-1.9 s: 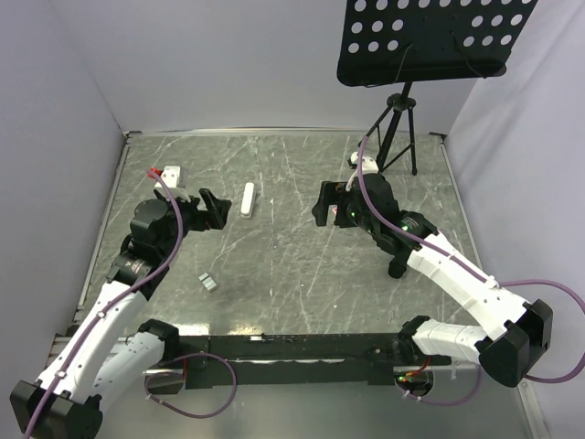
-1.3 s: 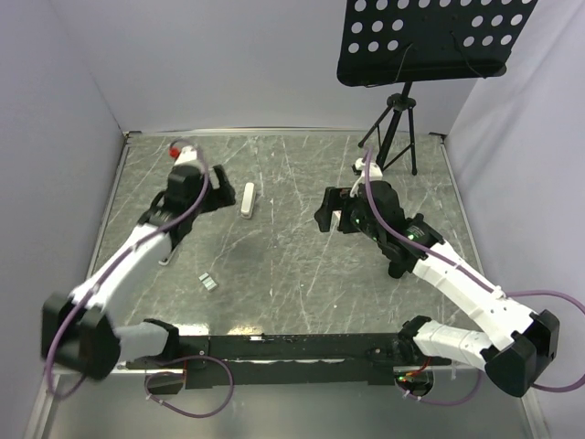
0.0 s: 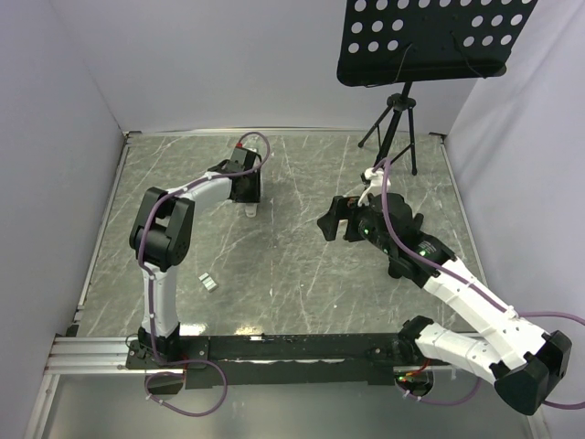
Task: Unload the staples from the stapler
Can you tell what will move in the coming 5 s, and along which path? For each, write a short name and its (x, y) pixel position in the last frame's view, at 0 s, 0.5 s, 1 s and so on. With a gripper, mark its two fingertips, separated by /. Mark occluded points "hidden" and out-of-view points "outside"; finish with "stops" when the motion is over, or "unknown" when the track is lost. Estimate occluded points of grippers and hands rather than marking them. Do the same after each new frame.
white stapler: (250, 199) (251, 199) (254, 204) (261, 214) (268, 224) (276, 234) (274, 233) (270, 230) (267, 239) (264, 245) (263, 246)
robot's left gripper: (248, 201)/(258, 201) (246, 197)/(260, 198) (254, 195)/(258, 195) (269, 215)/(273, 217) (275, 226)/(277, 229) (278, 222)/(281, 225) (274, 212)/(277, 213) (264, 207)/(268, 207) (257, 217)/(261, 214) (256, 234)/(260, 229) (254, 235)/(258, 230)
robot's right gripper: (319, 220)/(348, 217) (316, 222)/(344, 218) (314, 224)/(342, 220) (306, 212)/(326, 205) (282, 250)/(291, 229) (275, 257)/(286, 229) (275, 249)/(286, 232) (272, 250)/(281, 240) (271, 254)/(286, 247) (273, 263)/(290, 257) (273, 264)/(292, 254)

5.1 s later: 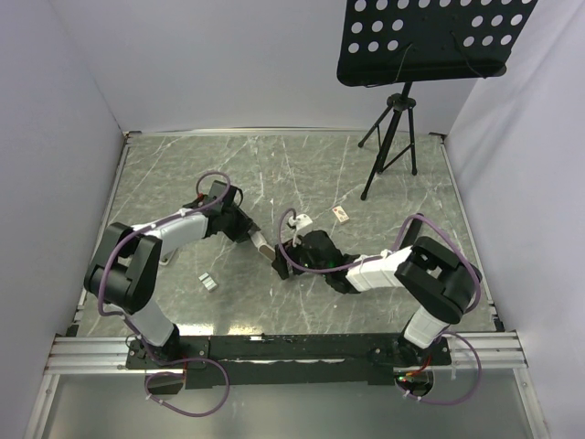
white stapler: (262, 246) (259, 247) (259, 247) (259, 250) (264, 245) (264, 246) (261, 246) (261, 242) (270, 233) (274, 243) (274, 233)
robot's left gripper: (253, 235)/(258, 230) (252, 241)/(256, 236) (251, 242)/(255, 237) (246, 241)/(251, 235) (248, 244)/(253, 239) (254, 225)/(259, 219) (252, 240)/(257, 235) (256, 235)/(262, 232) (272, 218)/(276, 221) (277, 232)/(279, 237) (275, 215)/(277, 219)
robot's right gripper: (272, 264)/(291, 252) (265, 262)/(272, 255) (263, 266)/(280, 253) (267, 264)/(272, 259) (269, 268)/(276, 263) (272, 253)/(280, 247) (277, 250)/(292, 244) (283, 244)/(298, 236) (289, 247)/(297, 227) (286, 247)/(287, 220) (278, 246)/(278, 237)

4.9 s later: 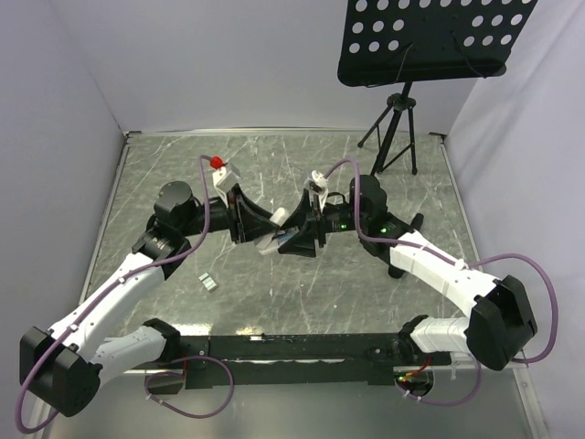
white stapler: (275, 235) (272, 228) (285, 225) (283, 238) (283, 251) (282, 255) (279, 250) (275, 241) (274, 238) (277, 245) (277, 249)
robot's left gripper: (277, 220)/(279, 225) (265, 207)/(267, 209) (244, 209)/(244, 209) (255, 195)/(266, 204) (283, 219)/(285, 240) (296, 231)/(297, 247) (290, 231)/(290, 236) (261, 217)/(265, 219) (251, 217)/(253, 215) (257, 216)/(260, 219) (259, 221)/(261, 227)
robot's right gripper: (278, 249)/(278, 231) (281, 245)/(282, 238) (286, 231)/(289, 226) (284, 248)/(287, 241) (287, 259)/(287, 251) (286, 262)/(286, 253) (287, 256)/(289, 248) (293, 246)/(295, 240) (293, 237)/(296, 231) (292, 243)/(296, 230) (270, 252)/(276, 234)

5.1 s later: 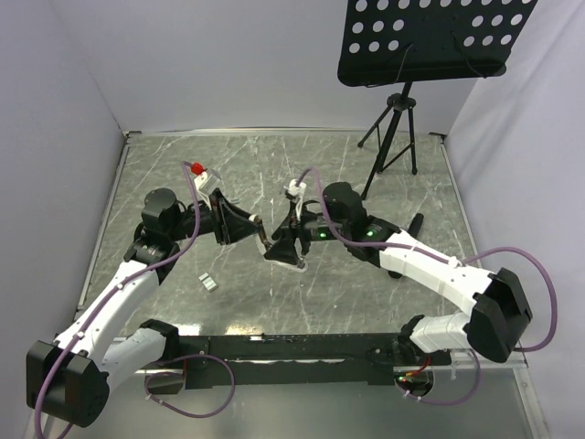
white stapler: (276, 250) (277, 245) (288, 221) (296, 208) (302, 201) stops
beige stapler: hidden hidden hidden hidden (169, 248) (169, 248) (169, 248) (169, 248) (170, 247) (179, 242) (214, 237)
robot's left gripper: (259, 221)/(261, 226) (259, 216)/(262, 220) (247, 207)/(262, 214) (223, 202)/(247, 204) (211, 202)/(237, 201) (198, 206)/(225, 198) (149, 248)/(159, 219) (159, 264)/(154, 233) (166, 264)/(160, 240) (166, 249)/(166, 238) (210, 222)/(214, 214)
robot's right gripper: (264, 255)/(271, 237) (265, 252)/(269, 244) (275, 231)/(281, 225) (293, 198)/(301, 196) (295, 204)/(308, 202) (293, 209)/(311, 206) (294, 201)/(321, 196) (290, 213)/(316, 205) (288, 213)/(313, 205) (284, 214)/(308, 206) (283, 214)/(308, 205)

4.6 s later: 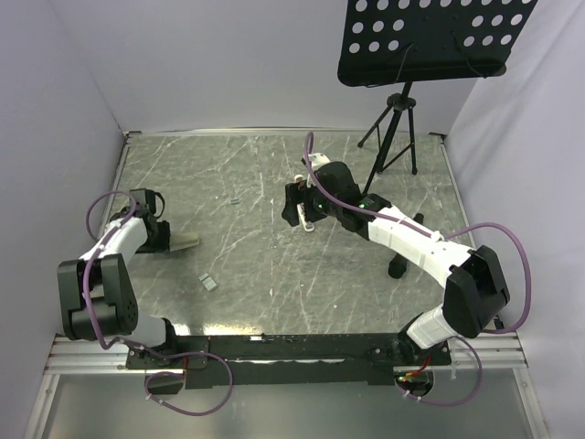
beige stapler: (181, 242) (225, 235) (241, 233) (242, 233) (242, 233) (251, 236) (257, 228) (258, 226) (258, 227) stops
robot's left gripper: (168, 247)/(168, 237) (218, 225)/(222, 217) (230, 233)/(238, 220) (198, 219)/(208, 201) (171, 235)/(178, 215) (181, 241)/(188, 226) (219, 220)/(225, 214) (231, 214)/(236, 210) (242, 220)/(245, 218) (246, 222)/(246, 222) (247, 223)/(247, 223)
robot's right gripper: (283, 215)/(307, 206) (284, 214)/(308, 206) (285, 217)/(309, 208) (264, 220)/(284, 206) (226, 237)/(239, 218) (232, 232)/(236, 225) (244, 221)/(249, 213) (248, 223)/(253, 214) (249, 224)/(254, 216) (247, 227)/(252, 219) (241, 226)/(249, 211)

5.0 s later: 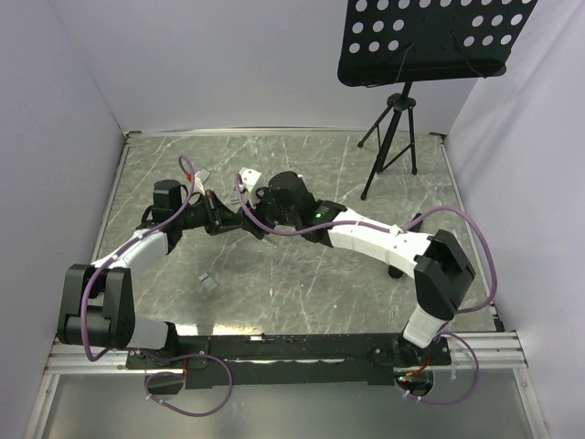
robot's left gripper: (247, 223)/(247, 223) (245, 222)/(245, 222) (238, 221)/(238, 221) (232, 218)/(232, 218) (243, 228)/(243, 228) (245, 223)/(245, 223) (243, 222)/(243, 222) (236, 221)/(236, 221) (233, 219)/(233, 219) (232, 218)/(232, 218) (235, 224)/(235, 224)
robot's right gripper: (241, 226)/(249, 211) (246, 226)/(251, 218) (266, 224)/(271, 217) (297, 239)/(307, 232) (256, 221)/(270, 205) (240, 228)/(251, 214) (241, 221)/(247, 214) (254, 221)/(260, 214) (274, 235)/(282, 229) (281, 238)/(292, 230) (277, 243)/(294, 229)

